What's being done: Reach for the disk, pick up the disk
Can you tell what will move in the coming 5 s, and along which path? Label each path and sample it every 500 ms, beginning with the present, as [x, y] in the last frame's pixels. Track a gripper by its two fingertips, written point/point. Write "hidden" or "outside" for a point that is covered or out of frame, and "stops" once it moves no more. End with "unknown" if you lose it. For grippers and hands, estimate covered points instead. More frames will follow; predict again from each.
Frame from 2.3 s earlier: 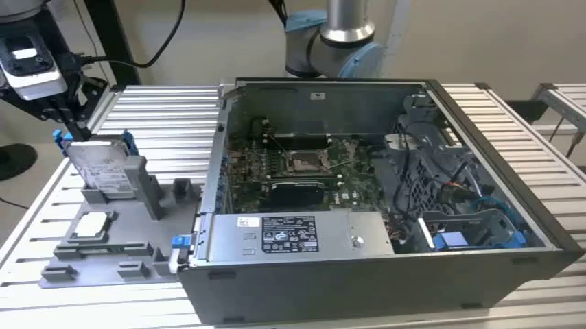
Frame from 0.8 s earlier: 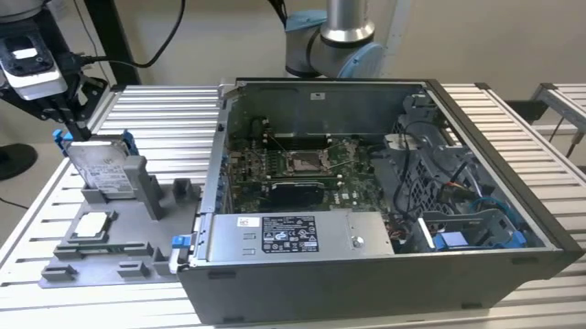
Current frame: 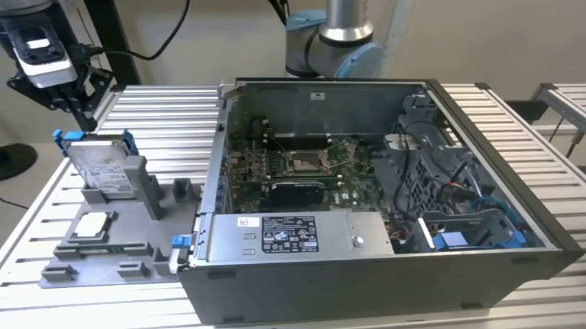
gripper: [92, 128]/[92, 128] [80, 127]/[80, 127] [72, 128]/[72, 128] stops

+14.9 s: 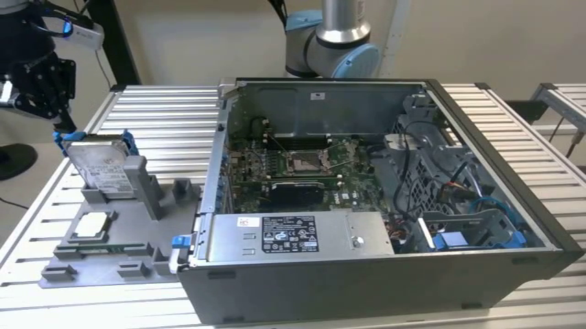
gripper: [71, 132]/[71, 132] [74, 132]/[74, 132] [84, 109]/[55, 144] [85, 110]/[56, 145] [87, 114]/[59, 149] [88, 116]/[61, 151] [89, 116]/[62, 151] [91, 118]/[65, 153] [94, 122]/[69, 156] [97, 126]/[72, 160] [98, 128]/[74, 163]

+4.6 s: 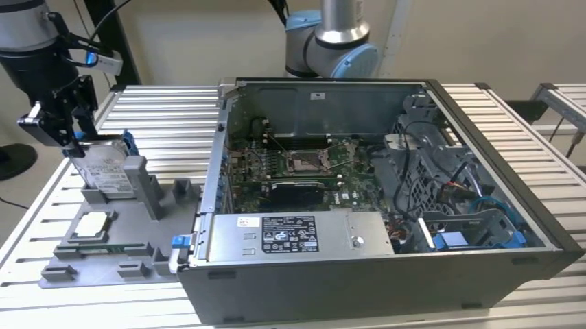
gripper: [97, 126]/[73, 161] [99, 129]/[75, 163] [99, 129]/[75, 164] [99, 130]/[75, 164] [100, 130]/[76, 165] [100, 131]/[76, 166] [100, 132]/[77, 166] [101, 133]/[77, 167] stops

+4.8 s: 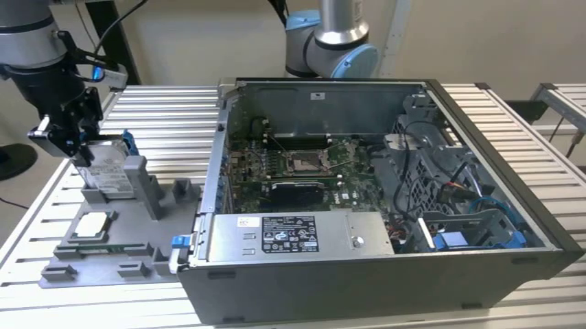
gripper: [102, 135]/[79, 170] [104, 138]/[82, 172] [106, 141]/[84, 176] [107, 143]/[85, 177] [107, 143]/[85, 178] [107, 143]/[86, 178] [100, 165]/[100, 165] stops

